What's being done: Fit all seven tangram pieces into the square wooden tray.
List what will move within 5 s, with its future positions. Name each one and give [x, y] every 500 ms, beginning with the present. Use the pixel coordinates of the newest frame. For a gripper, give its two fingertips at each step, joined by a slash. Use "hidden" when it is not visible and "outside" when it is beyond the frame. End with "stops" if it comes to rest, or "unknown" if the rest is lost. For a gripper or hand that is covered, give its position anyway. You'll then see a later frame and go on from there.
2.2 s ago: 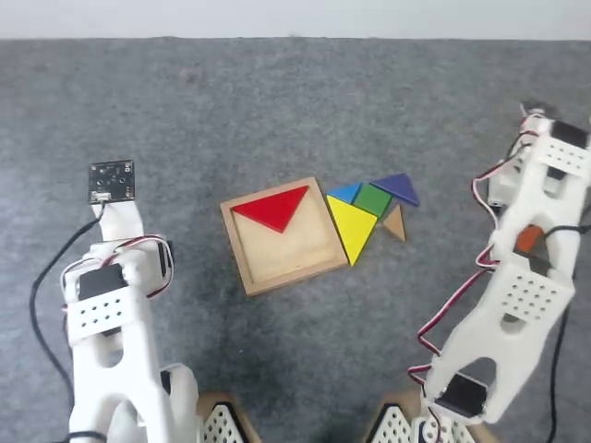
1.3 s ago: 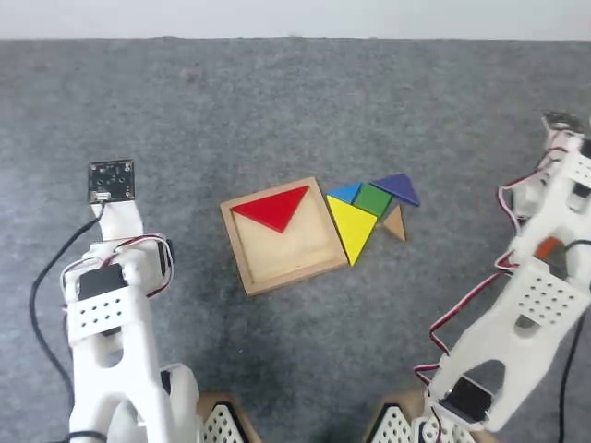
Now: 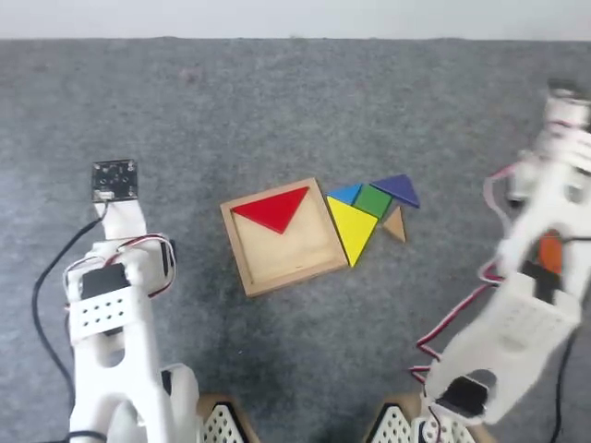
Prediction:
green square: [372, 200] [372, 200] [376, 202] [387, 204] [392, 204] [392, 204] hidden hidden hidden hidden hidden
small tan triangle: [395, 223] [395, 223] [395, 223] hidden [422, 234] [444, 240] hidden hidden hidden [453, 244] [453, 244]
right gripper: [528, 207]/[538, 210] [422, 208]/[432, 208] [365, 210]/[375, 208] [384, 219]/[394, 217] [420, 222]/[429, 221] [410, 222]/[421, 220] [372, 227]/[386, 222] [349, 232]/[368, 223] [345, 234]/[371, 221] [341, 236]/[373, 220] [339, 237]/[373, 219]

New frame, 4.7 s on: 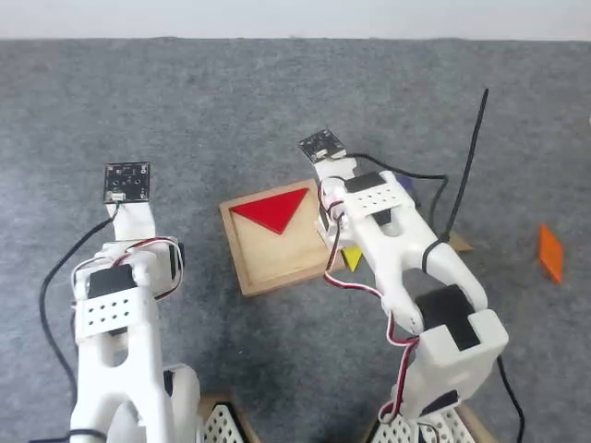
large yellow triangle: [351, 231] [351, 227] [351, 224] [350, 221] [349, 220] [349, 220] [341, 222] stops
right gripper: [339, 237]/[374, 220] [339, 237]/[373, 219] [339, 236]/[372, 218] [338, 235]/[370, 216] [336, 231]/[366, 213] [336, 231]/[366, 213] [332, 231]/[364, 214] [330, 232]/[364, 215] [327, 235]/[362, 217] stops

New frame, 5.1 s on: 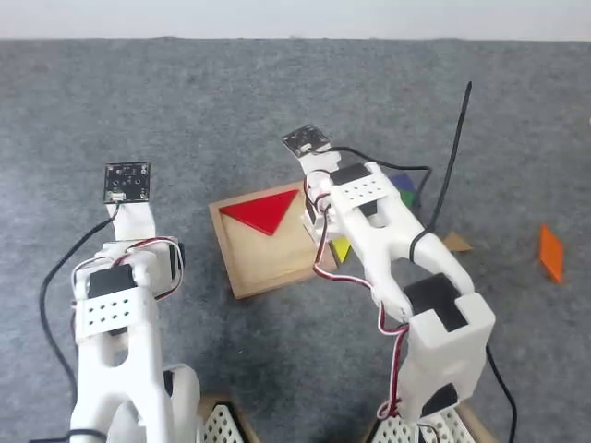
large yellow triangle: [338, 222] [347, 221] [347, 222] [347, 224] [348, 232] [351, 239] [354, 242] [353, 240] [353, 239] [352, 238] [348, 239]
green square: [396, 202] [399, 202] [403, 203] [406, 204] [408, 205] [411, 205] [414, 205] [414, 205] [413, 205] [411, 205] [407, 206]
right gripper: [326, 234]/[361, 217] [337, 236]/[366, 217] [337, 236]/[363, 216] [336, 237]/[361, 215] [335, 240]/[363, 221] [338, 247]/[367, 230] [339, 251]/[371, 235] [338, 247]/[370, 231] [337, 246]/[368, 229] [335, 245]/[365, 228] [330, 247]/[360, 230]

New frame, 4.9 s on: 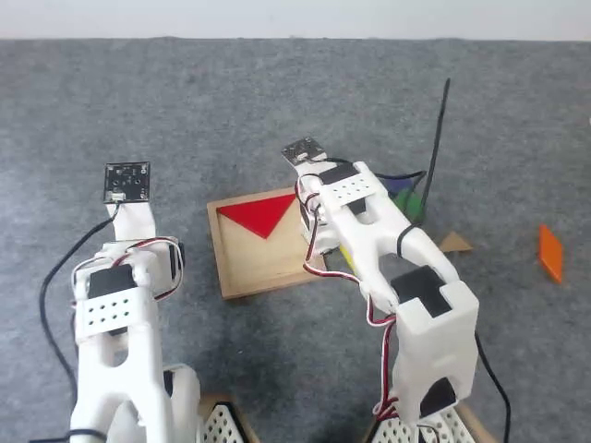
right gripper: [331, 247]/[360, 230] [330, 247]/[360, 230] [326, 249]/[360, 232] [327, 255]/[362, 238] [330, 260]/[363, 242] [333, 259]/[364, 241] [332, 253]/[364, 236] [330, 249]/[362, 233] [327, 250]/[358, 232] stops

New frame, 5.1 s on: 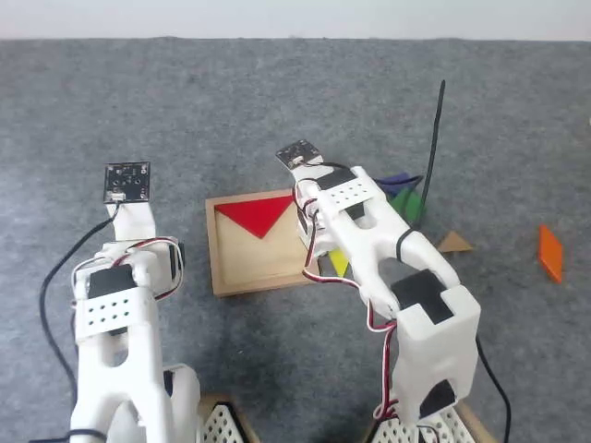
square wooden tray: [263, 242] [263, 242] [263, 242] [259, 242] [256, 243] [252, 244] [252, 244] [251, 243] [240, 240] [218, 235] [206, 232]
large red triangle: [257, 213] [257, 213] [257, 213] [252, 214] [247, 216] [243, 217] [243, 217] [242, 216] [236, 212] [225, 208] [220, 208]
large yellow triangle: [339, 238] [339, 242] [339, 242] [335, 239] [330, 237] [326, 234] [325, 234] [323, 235] [310, 238] [289, 248] [279, 251]
right gripper: [327, 249]/[356, 230] [326, 251]/[358, 233] [326, 254]/[358, 235] [325, 253]/[356, 234] [324, 251]/[353, 233] [322, 250]/[351, 232] [320, 251]/[347, 231] [317, 251]/[342, 230] [303, 254]/[328, 232] [277, 264]/[301, 240] [259, 265]/[281, 240]

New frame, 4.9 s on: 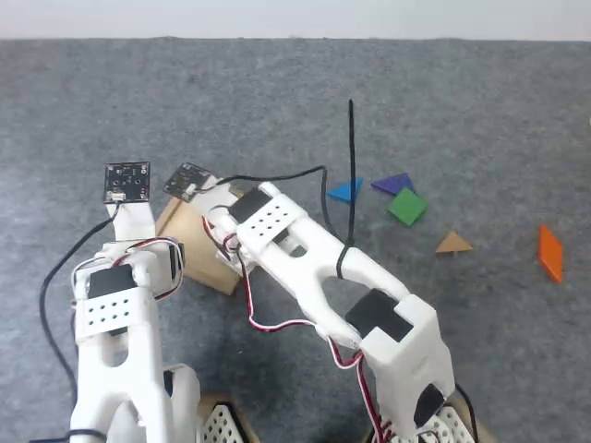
large yellow triangle: [279, 250] [282, 252] [284, 254] [284, 254] [281, 249] [277, 243] [269, 238] [246, 253] [245, 255] [293, 181] [357, 165]
left gripper: [145, 267]/[155, 266] [145, 267]/[155, 266] [145, 267]/[155, 266] [145, 267]/[155, 266] [145, 267]/[155, 266] [145, 267]/[155, 266] [119, 267]/[130, 265] [81, 268]/[91, 264] outside [16, 203]/[25, 199] [24, 186]/[34, 184]
right gripper: [259, 265]/[281, 240] [261, 264]/[284, 239] [264, 265]/[288, 240] [270, 267]/[295, 244] [272, 265]/[297, 243] [270, 260]/[295, 238] [263, 255]/[288, 233] [248, 270]/[259, 244] [256, 273]/[255, 244] [292, 200]/[314, 178] [350, 185]/[381, 169]

